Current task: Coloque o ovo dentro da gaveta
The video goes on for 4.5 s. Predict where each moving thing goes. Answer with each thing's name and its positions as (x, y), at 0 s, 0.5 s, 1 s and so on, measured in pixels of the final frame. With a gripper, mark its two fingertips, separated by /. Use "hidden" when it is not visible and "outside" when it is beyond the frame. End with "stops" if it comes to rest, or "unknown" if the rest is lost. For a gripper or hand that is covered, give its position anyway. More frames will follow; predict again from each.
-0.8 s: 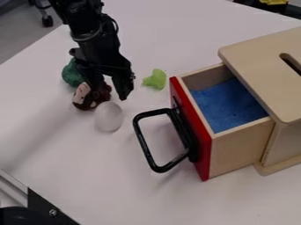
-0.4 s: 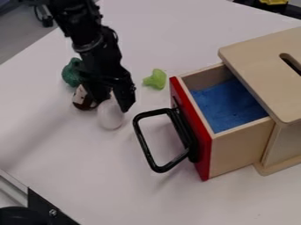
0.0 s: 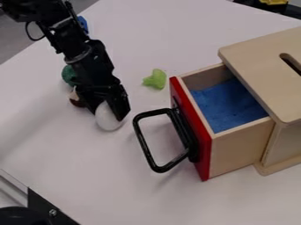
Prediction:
white egg: (110, 116) (109, 114) (108, 114) (122, 89) (158, 73) (208, 79) (222, 96) (221, 100) (219, 104) (218, 108)
black robot gripper: (96, 113)/(120, 120) (96, 113)/(120, 120) (95, 113)/(118, 121) (108, 87)/(134, 97) (143, 69)/(172, 84) (196, 76)/(222, 94) (213, 93)/(234, 112) (211, 85)/(234, 108) (209, 77)/(233, 104) (207, 70)/(233, 101)

